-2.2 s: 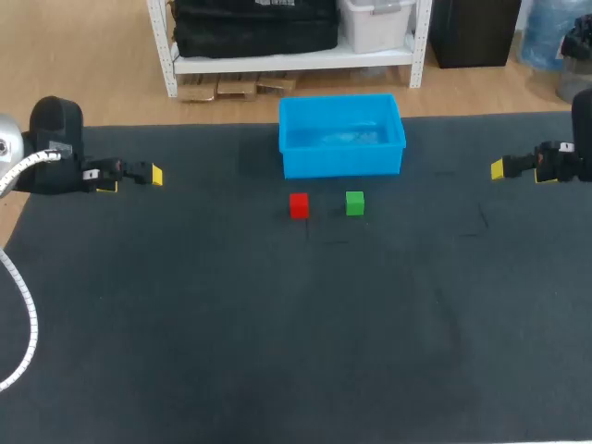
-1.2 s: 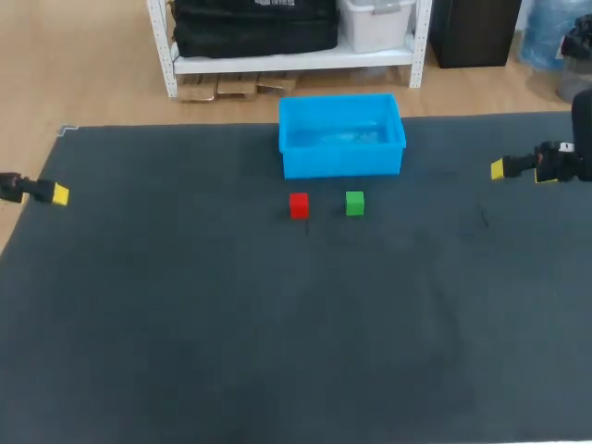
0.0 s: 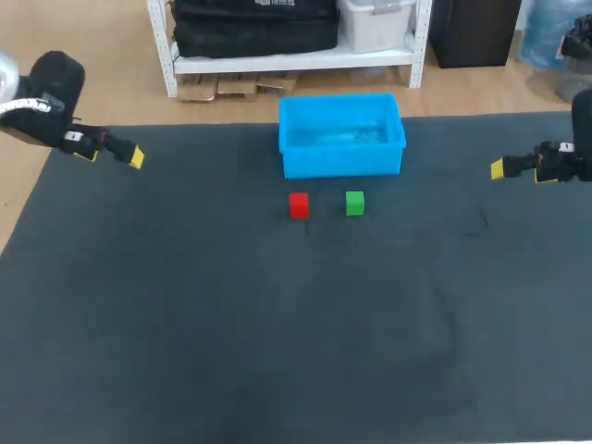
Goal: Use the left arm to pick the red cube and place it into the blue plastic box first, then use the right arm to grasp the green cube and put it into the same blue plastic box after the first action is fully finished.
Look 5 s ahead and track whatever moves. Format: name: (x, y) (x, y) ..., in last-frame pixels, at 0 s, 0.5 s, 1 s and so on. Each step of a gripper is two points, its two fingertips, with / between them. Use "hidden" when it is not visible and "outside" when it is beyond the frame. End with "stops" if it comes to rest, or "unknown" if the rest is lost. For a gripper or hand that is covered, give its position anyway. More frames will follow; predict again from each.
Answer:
robot's left gripper: (94, 156)/(137, 163) (133, 158)/(177, 164) (170, 157)/(216, 165) (187, 156)/(234, 166) (210, 154)/(258, 163) (225, 150)/(274, 158) (225, 149)/(274, 157) (203, 162)/(254, 167) (206, 155)/(258, 158) (233, 147)/(285, 151) (253, 153)/(304, 154)

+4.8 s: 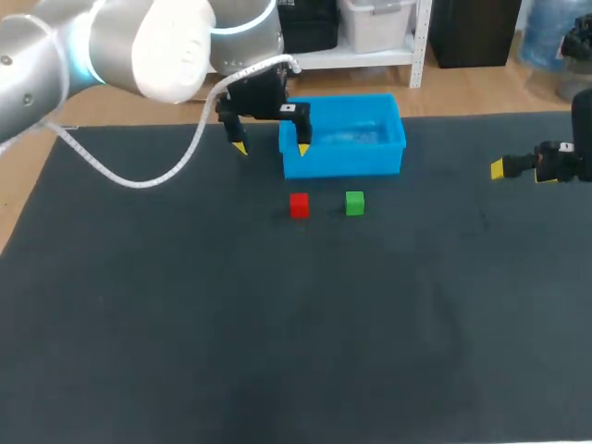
robot's left gripper: (246, 150)/(297, 152) (260, 160)/(312, 160) (258, 170)/(309, 168) (260, 176)/(311, 178) (265, 184)/(315, 187) (265, 192)/(315, 194) (262, 199)/(311, 201) (265, 206)/(314, 207) (266, 208)/(315, 208) (263, 213)/(311, 214) (262, 211)/(310, 212)

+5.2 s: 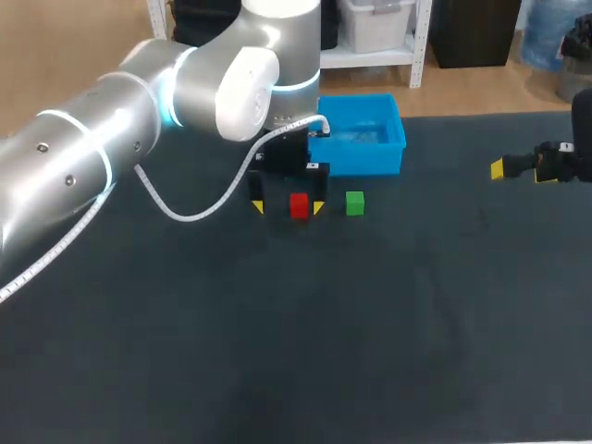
red cube: (299, 205) (295, 205) (293, 200) (291, 188) (290, 169) (288, 149) (284, 130) (280, 110) (281, 93) (286, 84) (293, 78)
robot's left gripper: (262, 210)/(310, 211) (269, 211)/(305, 212) (279, 211)/(295, 211) (281, 195)/(298, 195) (280, 176)/(297, 176) (278, 157)/(295, 158) (274, 140)/(292, 141) (270, 115)/(287, 117) (272, 100)/(289, 102) (280, 86)/(297, 89) (286, 76)/(303, 79)

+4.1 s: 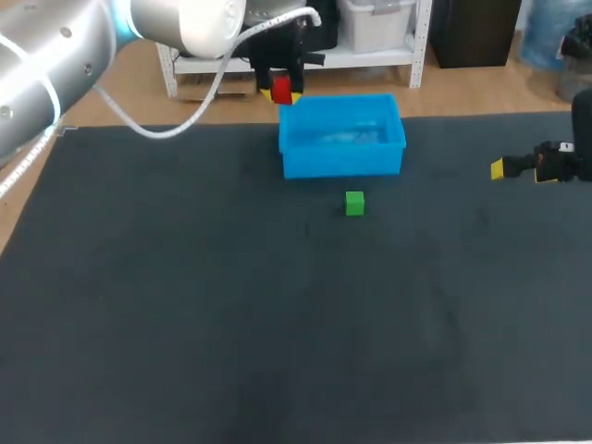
red cube: (281, 90) (288, 83) (294, 77) (300, 72) (303, 74) (305, 77) (306, 89) (302, 120) (297, 152) stops
robot's left gripper: (272, 97)/(289, 99) (282, 83)/(299, 86) (287, 75)/(303, 79) (293, 75)/(309, 79) (294, 76)/(310, 80) (298, 79)/(314, 84) (299, 85)/(314, 90) (297, 84)/(318, 91) (284, 80)/(329, 94) (283, 80)/(328, 94) (274, 79)/(321, 91)

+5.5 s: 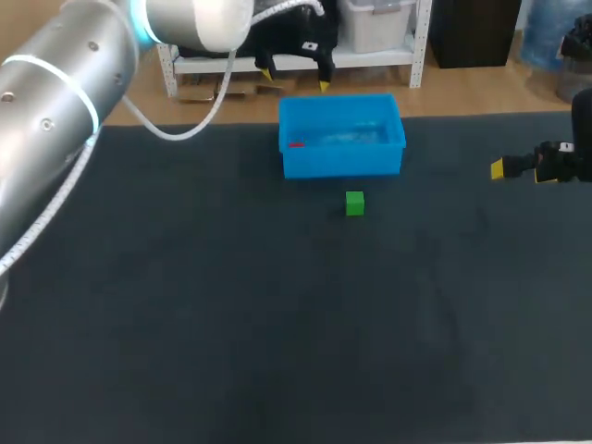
robot's left gripper: (273, 77)/(320, 87) (260, 87)/(308, 95) (250, 102)/(297, 109) (235, 111)/(281, 117) (217, 119)/(261, 126) (206, 126)/(247, 135) (202, 130)/(244, 139) stops
robot's right gripper: (494, 175)/(535, 178) (494, 175)/(536, 178) (494, 175)/(535, 178) (494, 175)/(536, 178) (494, 175)/(535, 178) (494, 175)/(536, 178) (494, 175)/(535, 178) (493, 168)/(534, 171) (457, 169)/(499, 168) (427, 168)/(469, 162) (407, 169)/(452, 160)

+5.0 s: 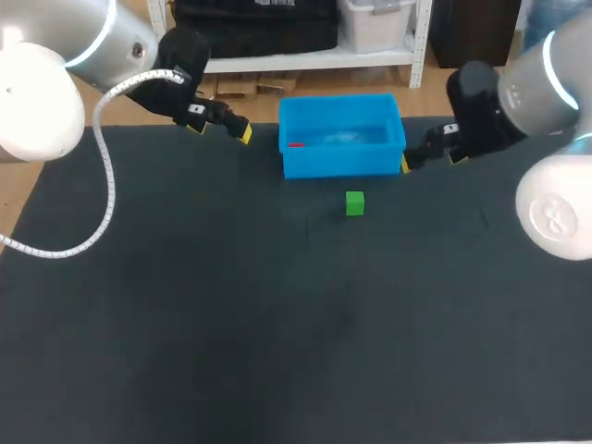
robot's right gripper: (407, 169)/(452, 160) (388, 172)/(435, 162) (365, 179)/(413, 168) (347, 188)/(396, 178) (338, 196)/(386, 186) (335, 205)/(382, 190) (336, 198)/(384, 188) (330, 195)/(378, 185) (324, 190)/(372, 181) (326, 192)/(374, 185) (329, 198)/(377, 193)

